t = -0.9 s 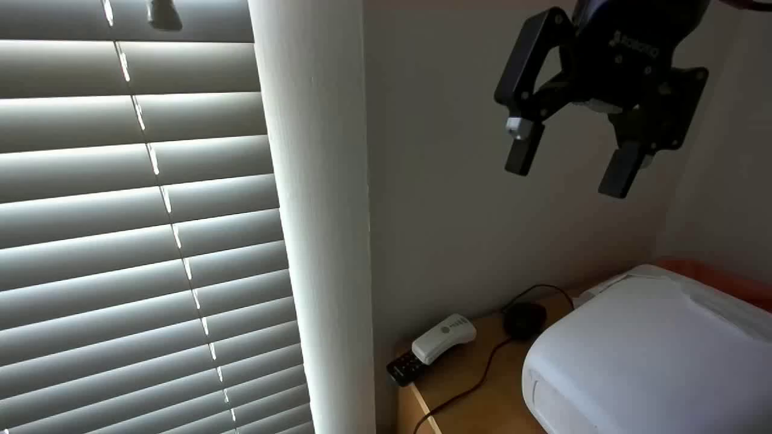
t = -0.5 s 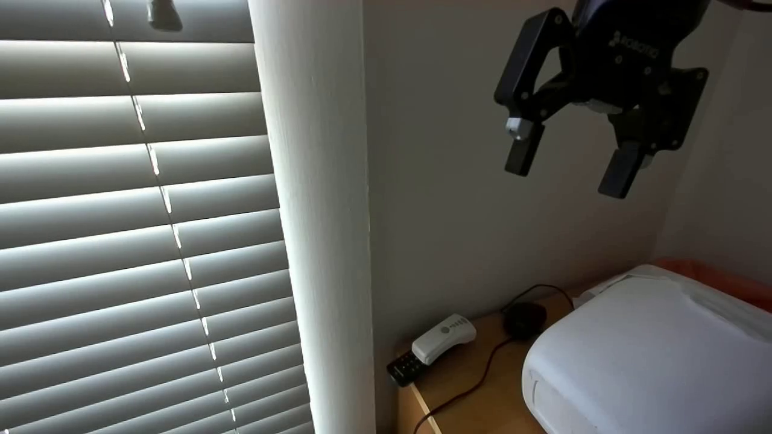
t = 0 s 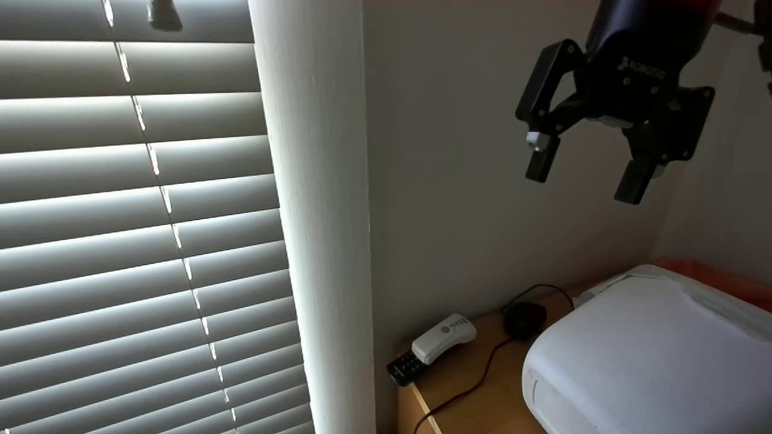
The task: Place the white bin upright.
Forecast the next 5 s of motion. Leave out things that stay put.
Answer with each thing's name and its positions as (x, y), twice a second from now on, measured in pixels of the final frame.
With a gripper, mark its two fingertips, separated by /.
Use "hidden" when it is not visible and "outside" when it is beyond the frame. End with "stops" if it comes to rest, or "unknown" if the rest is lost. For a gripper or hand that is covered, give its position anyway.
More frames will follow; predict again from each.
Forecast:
gripper: (621, 203)/(537, 183) (688, 222)/(623, 209) (731, 230)/(673, 221) (760, 266)/(700, 259) outside/(741, 269) outside/(769, 277) outside/(742, 286) (755, 331)/(747, 322) (719, 322)/(735, 308) (712, 317)/(719, 298) (704, 301)/(702, 297)

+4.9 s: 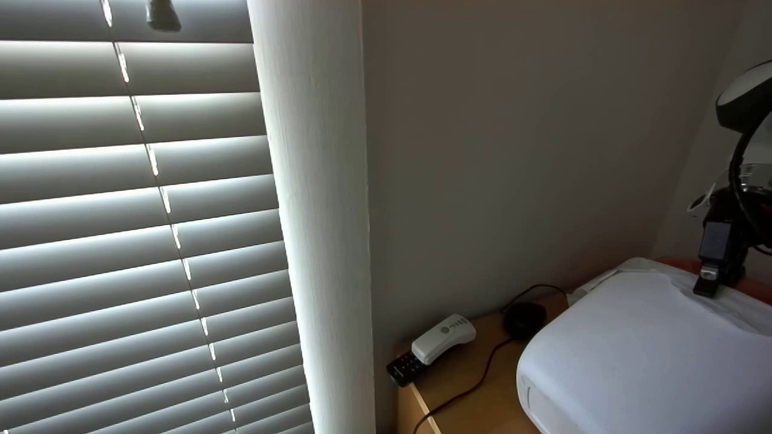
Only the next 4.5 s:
white bin with liner: (660, 364) (663, 355) (666, 346) (668, 344) (679, 339) stops
gripper: (707, 307)/(704, 299) (693, 285)/(691, 283) (684, 259)/(680, 258) (678, 255)/(674, 253) (674, 245)/(670, 245) (663, 238)/(659, 239) (682, 241)/(654, 249) (710, 215)/(653, 228) (766, 174)/(698, 184) outside/(759, 113)

